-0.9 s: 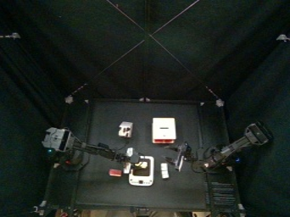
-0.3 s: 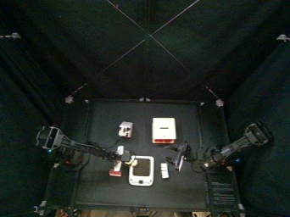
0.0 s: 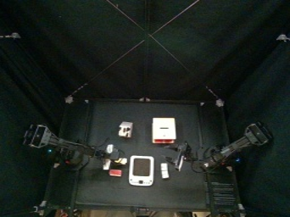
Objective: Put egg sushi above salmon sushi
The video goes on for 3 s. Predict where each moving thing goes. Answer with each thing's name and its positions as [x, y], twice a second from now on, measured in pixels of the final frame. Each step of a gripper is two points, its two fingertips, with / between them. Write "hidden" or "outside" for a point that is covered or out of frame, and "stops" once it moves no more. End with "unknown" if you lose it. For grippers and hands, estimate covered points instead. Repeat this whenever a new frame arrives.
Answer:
egg sushi: [122, 161] [119, 159] stops
left gripper: [123, 164]/[125, 159] [120, 161]/[121, 156] [118, 160]/[119, 155] stops

